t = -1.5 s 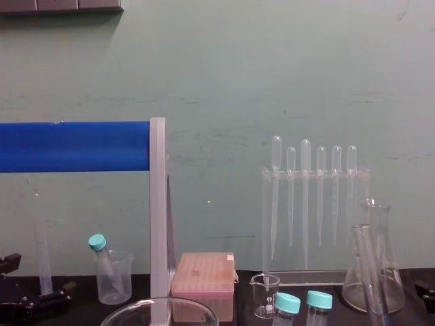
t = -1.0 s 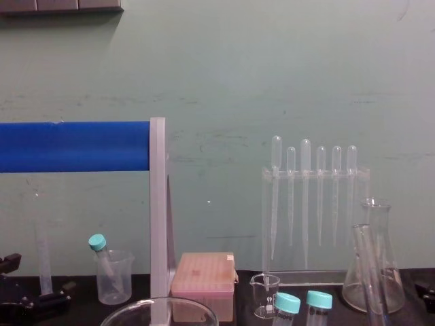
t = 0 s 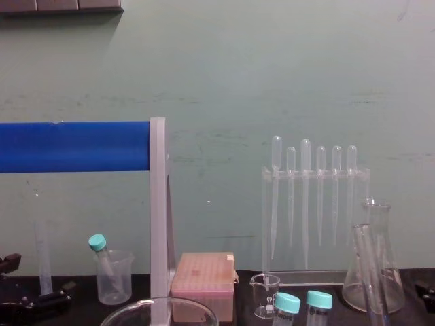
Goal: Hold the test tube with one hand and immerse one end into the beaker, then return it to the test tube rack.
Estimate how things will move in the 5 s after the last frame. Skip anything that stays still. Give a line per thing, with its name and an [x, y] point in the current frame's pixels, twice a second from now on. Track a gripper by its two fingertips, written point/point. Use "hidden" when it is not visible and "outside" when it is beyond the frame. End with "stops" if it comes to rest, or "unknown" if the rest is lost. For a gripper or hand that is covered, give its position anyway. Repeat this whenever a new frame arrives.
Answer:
right black gripper: [419, 288]/[434, 258] [418, 242]/[434, 209] [418, 195]/[434, 159] [377, 149]/[423, 110] [320, 146]/[372, 104] [311, 174]/[364, 133] [315, 207]/[369, 168] [319, 240]/[374, 202] [312, 258]/[366, 222] [316, 265]/[370, 235] [321, 259]/[375, 238]

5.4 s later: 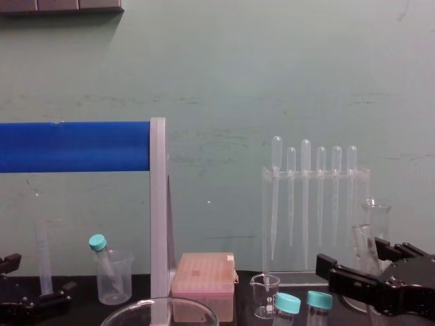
glass test tube: [376, 310] [376, 310] [376, 310] [377, 309] [377, 309] [380, 294] [384, 256] [388, 218] [389, 211] stops
right black gripper: [320, 264]/[374, 246] [319, 264]/[373, 246] [322, 262]/[371, 247] [328, 260]/[364, 248] [334, 257]/[358, 249] [339, 239]/[355, 232] [343, 196]/[360, 189] [347, 154]/[364, 146] [347, 146]/[365, 138] stops

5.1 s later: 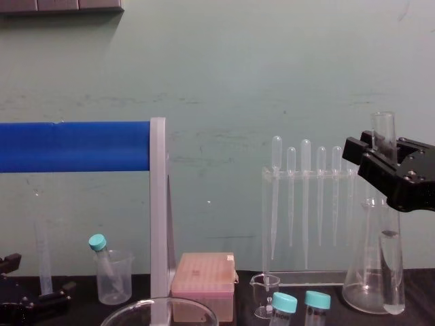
glass test tube: [388, 213] [389, 209] [374, 135] [275, 131] [211, 137] [157, 145] [141, 159] [153, 200] [154, 245] [150, 282] [152, 296]
right black gripper: [347, 148]/[364, 140] [347, 146]/[364, 138] [335, 78]/[351, 70] [238, 76]/[252, 69] [172, 74]/[188, 68] [115, 72]/[133, 67] [98, 80]/[116, 77] [111, 129]/[128, 124] [111, 177]/[128, 171] [106, 218]/[122, 211] [107, 234]/[122, 226]

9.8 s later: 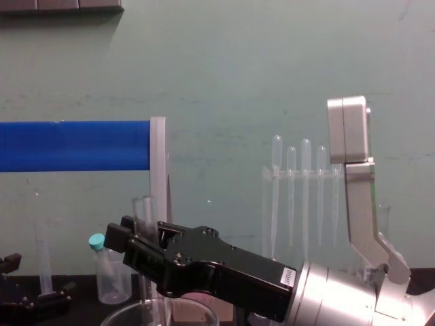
glass test tube: [153, 297] [153, 297] [153, 297] [153, 297] [153, 297] [153, 297] [153, 297] [153, 297] [151, 291] [162, 200] [239, 116]
right black gripper: [109, 236]/[124, 228] [109, 236]/[124, 228] [109, 236]/[124, 228] [109, 236]/[124, 228] [109, 236]/[124, 228] [109, 236]/[124, 228] [109, 236]/[124, 228] [109, 235]/[124, 227] [107, 229]/[122, 220] [113, 129]/[130, 122] [191, 47]/[209, 39]

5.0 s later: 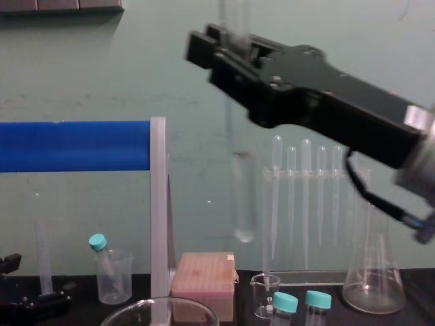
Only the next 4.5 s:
glass test tube: [239, 116] [348, 176] [390, 219] [388, 248] [382, 259] [375, 273] [371, 295] [367, 309] stops
right black gripper: [191, 47]/[209, 39] [297, 104]/[314, 95] [340, 149]/[356, 140] [340, 180]/[355, 172] [335, 193]/[350, 184] [329, 208]/[343, 199] [325, 234]/[338, 225] [319, 251]/[332, 242] [314, 256]/[332, 243] [309, 258]/[335, 241]

